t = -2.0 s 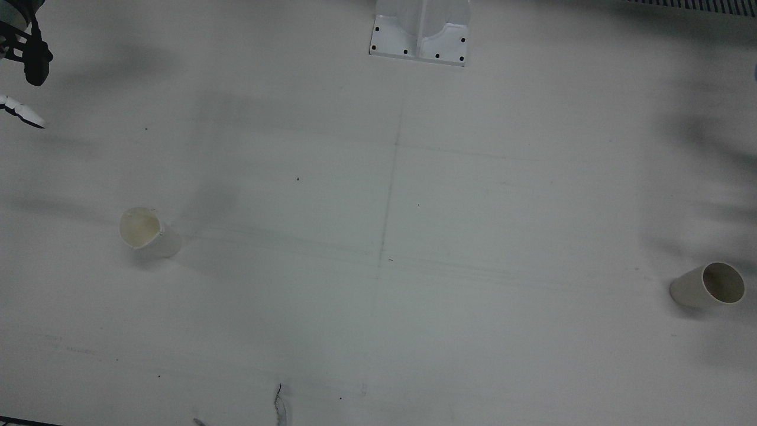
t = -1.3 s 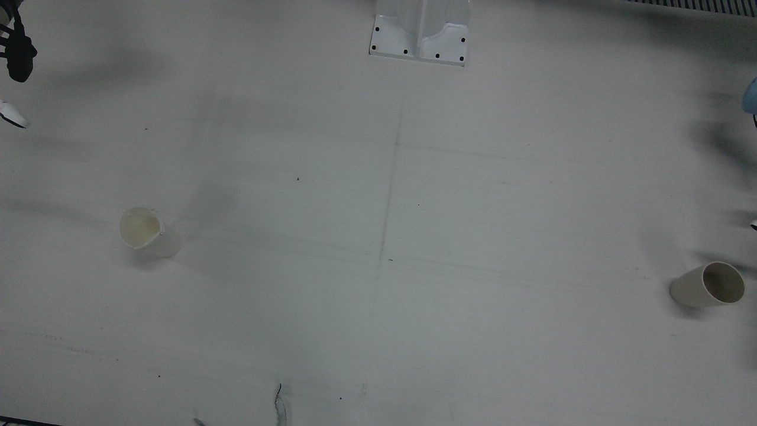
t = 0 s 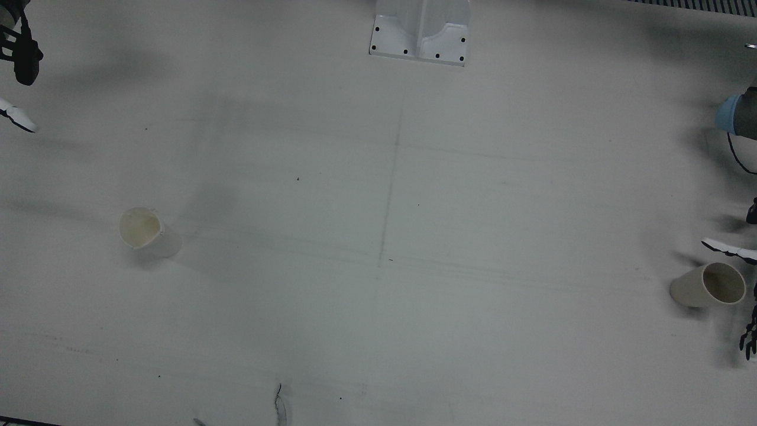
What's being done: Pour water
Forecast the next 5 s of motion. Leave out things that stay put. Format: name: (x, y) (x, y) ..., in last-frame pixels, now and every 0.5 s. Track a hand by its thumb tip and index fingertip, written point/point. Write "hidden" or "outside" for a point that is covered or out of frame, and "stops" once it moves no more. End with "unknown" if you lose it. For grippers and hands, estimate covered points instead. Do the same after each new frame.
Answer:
gray-beige cup: (707, 285) (707, 285) (703, 283) (705, 282) (707, 281) (710, 279) (715, 281) (721, 283) (727, 285) (734, 287) (739, 289)
left robot hand: (34, 130)/(0, 206) (38, 130)/(0, 206) (38, 132)/(0, 209) (38, 133)/(0, 210) (38, 134)/(0, 211) (38, 135)/(0, 212) (40, 132)/(0, 212) (42, 128)/(0, 213) (42, 129)/(0, 214) (42, 134)/(0, 215) (64, 157)/(0, 239)
right robot hand: (703, 241)/(753, 359) (689, 247)/(744, 361) (676, 244)/(725, 360) (675, 245)/(711, 344) (674, 247)/(697, 328) (673, 248)/(682, 311) (677, 252)/(690, 305) (682, 256)/(700, 300) (687, 259)/(710, 300) (693, 260)/(721, 302) (697, 260)/(727, 303)

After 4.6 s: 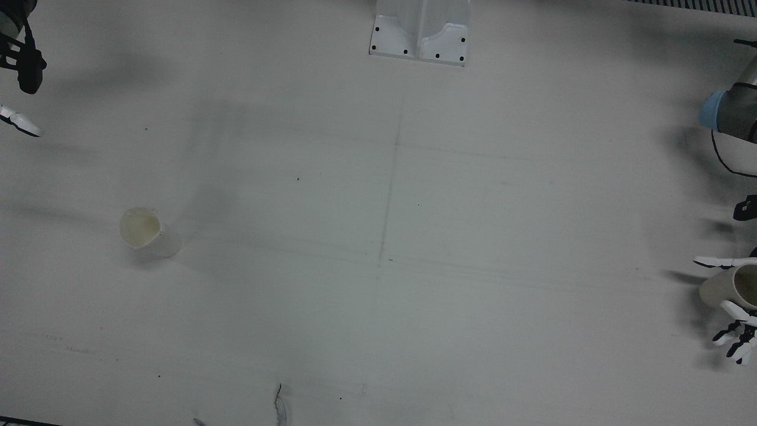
gray-beige cup: (736, 288) (740, 289) (743, 290) (745, 289) (747, 288) (749, 287) stops
left robot hand: (41, 135)/(0, 215) (70, 162)/(0, 245) (97, 186)/(2, 271) (112, 189)/(17, 276) (128, 192)/(32, 281) (133, 193)/(28, 281) (135, 194)/(24, 278) (153, 199)/(51, 279) (163, 202)/(72, 282) (172, 205)/(93, 284) (178, 208)/(111, 285)
right robot hand: (694, 260)/(723, 303) (698, 260)/(728, 304) (702, 260)/(732, 304) (704, 260)/(734, 303) (706, 259)/(736, 302) (707, 259)/(737, 301) stops

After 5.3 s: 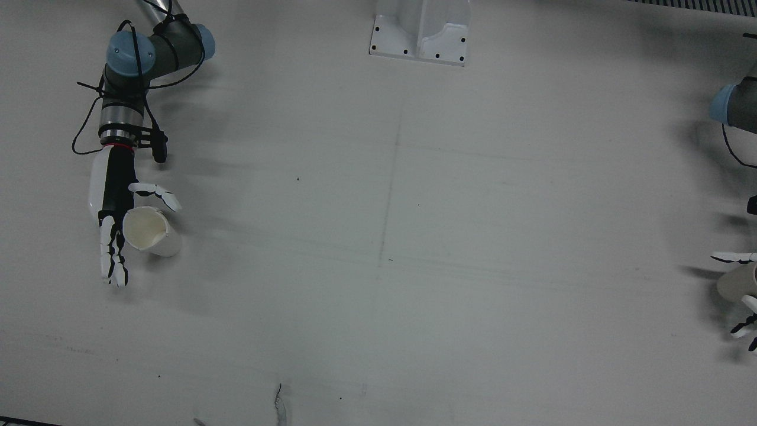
white paper cup: (151, 232) (154, 229) (157, 225) (159, 217) (161, 208) (169, 196) (188, 181) (209, 166) (254, 154) (299, 142) (288, 145)
gray-beige cup: (755, 284) (755, 284) (755, 284) (704, 278) (649, 271) (585, 256) (507, 230) (435, 205) (420, 193) (404, 181) (421, 188)
left robot hand: (181, 209)/(122, 285) (181, 215)/(143, 275) (181, 220)/(164, 266) (185, 214)/(172, 253) (189, 208)/(179, 239) (199, 199)/(191, 227) (217, 186)/(211, 216) (237, 174)/(234, 206) (282, 159)/(291, 199) (328, 144)/(349, 192) (315, 147)/(331, 199)
right robot hand: (712, 254)/(744, 297) (712, 254)/(743, 297) (712, 254)/(743, 297) (664, 247)/(687, 290) (611, 239)/(626, 282) (557, 225)/(558, 266) (498, 203)/(480, 238) (443, 181)/(408, 211) (429, 170)/(393, 204) (415, 159)/(378, 196) (423, 168)/(394, 204)

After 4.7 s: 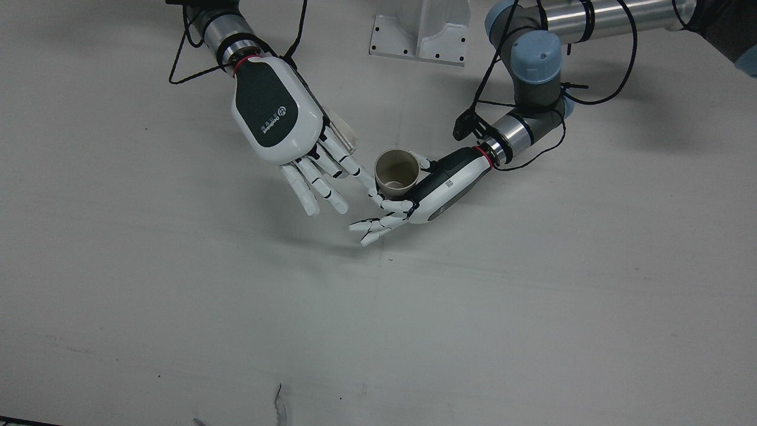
white paper cup: (319, 137) (263, 152) (206, 166) (172, 172) (138, 178) (120, 183) (123, 185) (124, 185) (122, 193) (119, 201) (130, 202)
gray-beige cup: (397, 175) (439, 199) (481, 223) (577, 243) (677, 262) (746, 272) stops
left robot hand: (348, 137)/(375, 189) (289, 156)/(296, 207) (230, 174)/(218, 225) (196, 179)/(179, 230) (164, 183)/(143, 235) (145, 187)/(123, 239) (148, 189)/(125, 240) (149, 189)/(125, 241) (144, 196)/(112, 252) (140, 203)/(98, 263) (146, 195)/(71, 262)
right robot hand: (409, 154)/(371, 193) (434, 180)/(412, 212) (459, 205)/(452, 232) (549, 228)/(552, 253) (644, 251)/(657, 275) (716, 258)/(730, 288) (733, 243)/(748, 298) (729, 234)/(756, 319) outside outside outside

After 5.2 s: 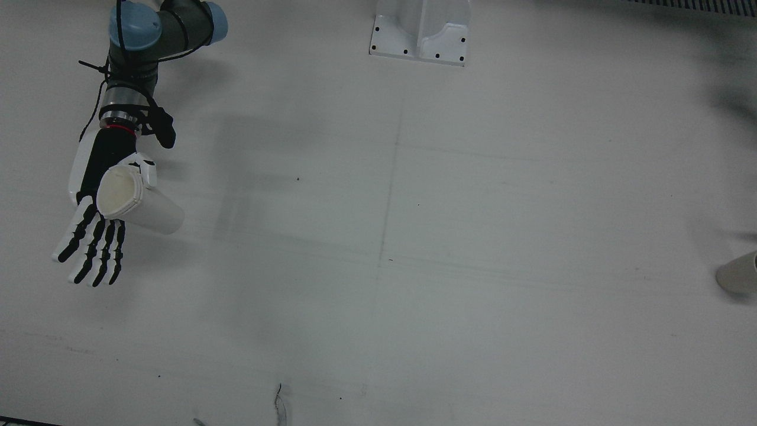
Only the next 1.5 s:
white paper cup: (138, 200) (164, 223) (189, 246) (208, 264)
left robot hand: (151, 187)/(57, 259) (163, 169)/(58, 246) (175, 150)/(59, 233) (184, 136)/(60, 222)

